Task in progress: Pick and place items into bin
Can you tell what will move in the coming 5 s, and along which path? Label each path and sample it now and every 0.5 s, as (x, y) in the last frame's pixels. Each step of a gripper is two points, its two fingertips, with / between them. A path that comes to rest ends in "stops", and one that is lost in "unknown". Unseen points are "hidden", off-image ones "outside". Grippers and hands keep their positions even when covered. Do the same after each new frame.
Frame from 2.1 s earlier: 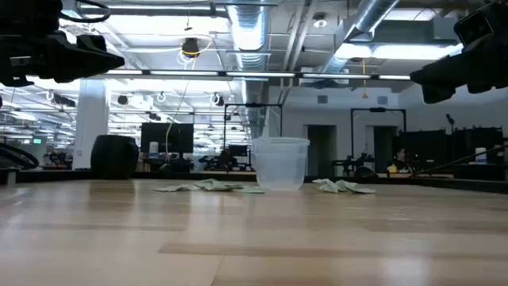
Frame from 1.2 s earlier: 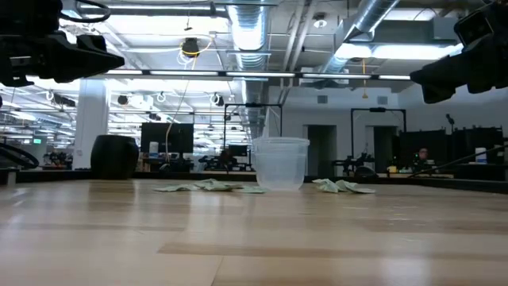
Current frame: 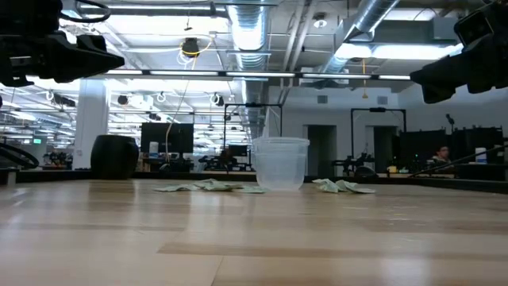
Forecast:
robot's right gripper: (423, 74)/(412, 79) (423, 74)/(412, 79) (423, 74)/(412, 79) (423, 74)/(412, 79) (423, 74)/(412, 79) (422, 73)/(411, 78) (419, 33)/(409, 42) (421, 13)/(411, 24) outside (366, 43)/(361, 48) (358, 120)/(355, 121)

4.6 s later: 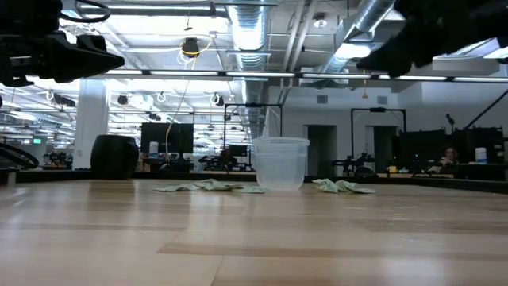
folded dollar bill: (356, 188) (356, 188) (356, 188) (355, 188) (352, 188) (349, 189) (346, 189) (321, 152) (295, 106) (290, 114) (284, 122)
robot's right gripper: (362, 64)/(358, 68) (358, 129)/(355, 130) (366, 166)/(363, 165) (366, 188)/(363, 186) (362, 196)/(360, 194) (361, 196)/(361, 195) (355, 187)/(355, 187) (333, 151)/(333, 151) (301, 106)/(301, 106) (289, 111)/(289, 111) (286, 128)/(286, 128)

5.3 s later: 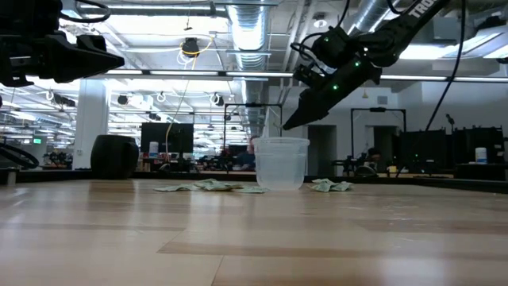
folded dollar bill: (281, 127) (279, 176) (279, 184) stops
robot's right gripper: (285, 126)/(286, 126) (295, 126)/(297, 123) (329, 126)/(330, 124) (346, 171)/(344, 168) (352, 183)/(350, 181) (353, 183)/(350, 182) (352, 184)/(349, 182) (343, 181)/(339, 180) (343, 181)/(339, 180) (343, 181)/(339, 180) (346, 189)/(343, 187)

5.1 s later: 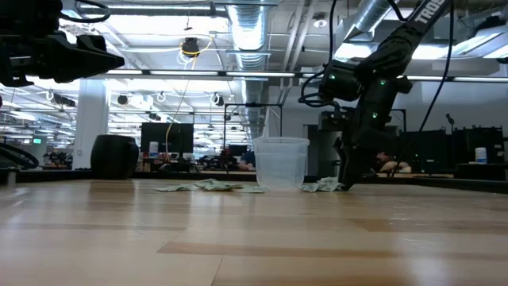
folded dollar bill: (334, 185) (341, 171) (348, 157) (352, 145) (352, 136) (352, 126) (341, 118) (315, 113) (289, 107) (280, 113) (280, 127)
folded dollar bill: (329, 183) (334, 170) (340, 157) (343, 146) (342, 139) (341, 132) (343, 136) (350, 159) (357, 182) (358, 187) (358, 187)
robot's right gripper: (347, 189)/(344, 187) (357, 191)/(357, 191) (356, 163)/(356, 163) (356, 146)/(356, 146) (365, 140)/(365, 140) (361, 123)/(361, 124) (359, 125)/(359, 125) (350, 126)/(350, 127) (293, 106)/(293, 106) (283, 107)/(283, 108) (283, 125)/(284, 125)

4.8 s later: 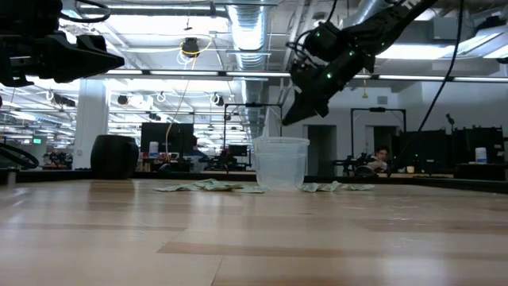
folded dollar bill: (280, 123) (279, 132) (279, 168) (279, 183) stops
folded dollar bill: (358, 187) (358, 187) (358, 187) (358, 187) (358, 187) (356, 187) (357, 186) (357, 174) (314, 133) (300, 150) (286, 166)
robot's right gripper: (284, 121)/(285, 121) (283, 125)/(283, 125) (285, 124)/(286, 125) (333, 128)/(334, 128) (356, 175)/(356, 175) (357, 187)/(356, 187) (359, 188)/(358, 188) (363, 175)/(363, 175) (304, 120)/(304, 120) (287, 121)/(287, 121) (282, 126)/(283, 125)

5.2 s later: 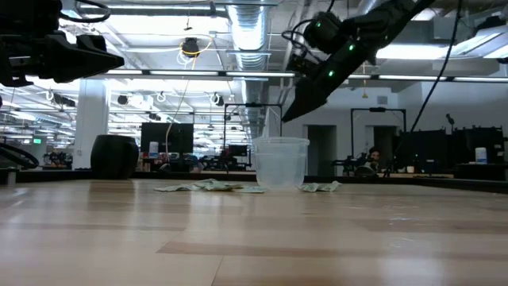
robot's right gripper: (285, 119)/(286, 119) (318, 109)/(319, 109) (331, 146)/(331, 146) (330, 166)/(328, 165) (331, 167)/(328, 165) (336, 174)/(333, 171) (332, 171)/(329, 168) (332, 171)/(328, 168) (332, 171)/(328, 168) (331, 169)/(327, 168) (338, 177)/(334, 175)

